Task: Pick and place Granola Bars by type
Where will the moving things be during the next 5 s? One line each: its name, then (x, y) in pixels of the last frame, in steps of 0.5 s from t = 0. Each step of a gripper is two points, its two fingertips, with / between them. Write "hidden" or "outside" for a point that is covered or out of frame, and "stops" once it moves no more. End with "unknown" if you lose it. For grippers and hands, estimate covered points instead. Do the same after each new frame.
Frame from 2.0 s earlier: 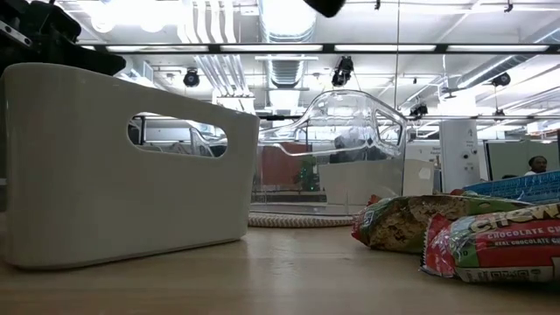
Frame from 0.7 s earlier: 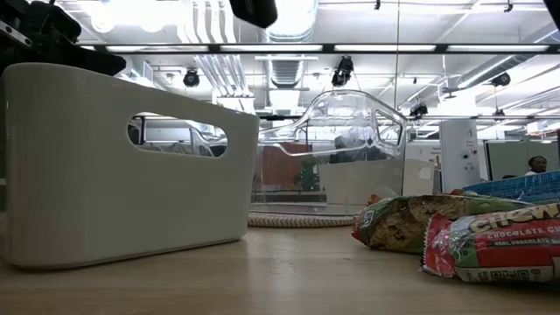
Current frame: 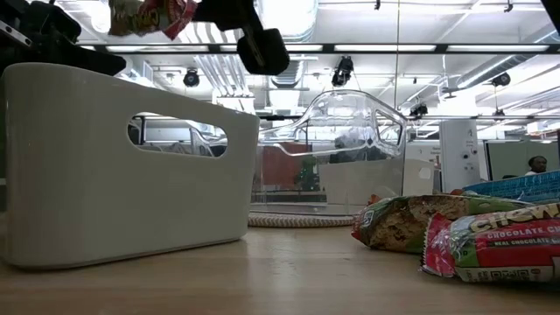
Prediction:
green and red granola bar: (150, 15) (138, 14) (126, 13) (117, 24) (114, 46) (110, 59) (107, 66) hidden hidden hidden hidden
black robot gripper: (145, 0)/(154, 19) (133, 0)/(142, 19) (121, 0)/(130, 18) (112, 9)/(122, 31) (104, 26)/(122, 56) (94, 30)/(124, 67) (84, 27)/(124, 75) (80, 18)/(121, 69) (84, 18)/(118, 55) outside outside

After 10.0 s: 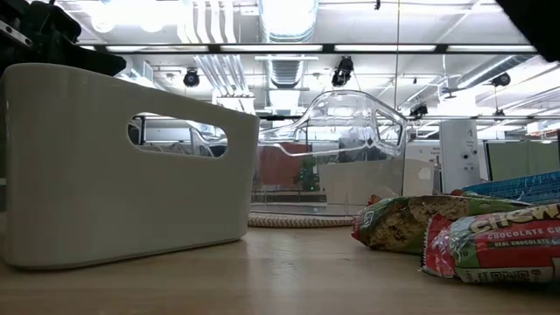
blue and red granola bar: (522, 212) (522, 212) (522, 212) (522, 212) (522, 212) (522, 212) (520, 212) (517, 212) (516, 213) (513, 196) (506, 169)
black robot gripper: outside (558, 162)/(558, 149) (558, 171)/(556, 157) (558, 179)/(552, 164) (558, 203)/(558, 188) (558, 197)/(558, 182) (558, 214)/(558, 199) (558, 234)/(553, 221) (558, 235)/(546, 225) (546, 215)/(532, 207) (526, 183)/(514, 176)

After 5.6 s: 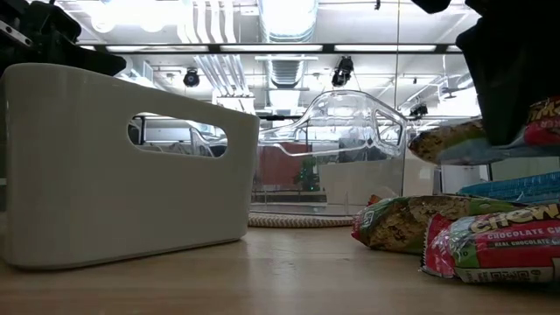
blue and red granola bar: (499, 136) hidden hidden hidden hidden hidden hidden (212, 10) hidden hidden (114, 7)
black robot gripper: (501, 144)/(493, 138) outside outside outside outside outside outside (206, 0)/(216, 18) outside outside (116, 0)/(125, 16)

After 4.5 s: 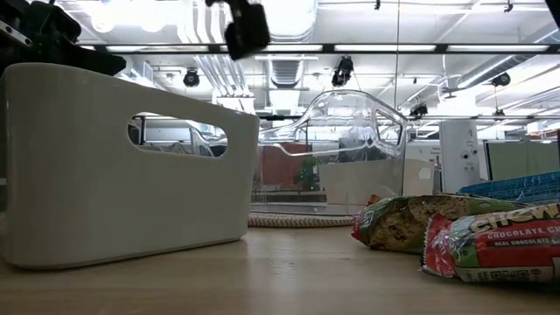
blue and red granola bar: hidden (114, 7) (137, 38) (144, 45) (151, 52) (152, 54) (149, 50) (139, 47) (124, 49) (109, 50) (84, 51)
black robot gripper: outside (116, 0)/(125, 16) (136, 22)/(145, 49) (140, 27)/(150, 55) (145, 33)/(155, 61) (143, 35)/(155, 64) (138, 30)/(151, 62) (129, 24)/(145, 60) (117, 18)/(137, 60) (105, 13)/(128, 61) (99, 14)/(132, 63)

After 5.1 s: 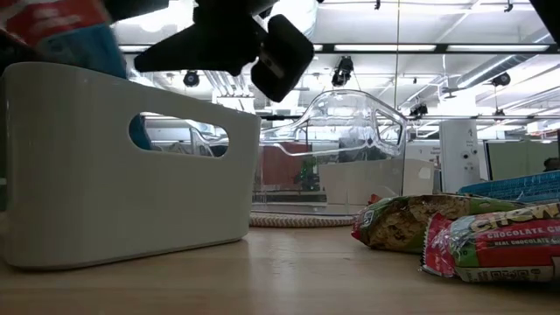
blue and red granola bar: (77, 51) (68, 54) (68, 54) (68, 54) (68, 54) (68, 54) (68, 54) (68, 54) (68, 54) (66, 58) (64, 60)
black robot gripper: (98, 15)/(135, 64) outside outside (157, 0)/(174, 1) (136, 0)/(148, 3) (115, 0)/(126, 4) (95, 0)/(106, 1) (65, 0)/(62, 13) (52, 0)/(47, 14) (43, 0)/(38, 14) (38, 0)/(32, 15)

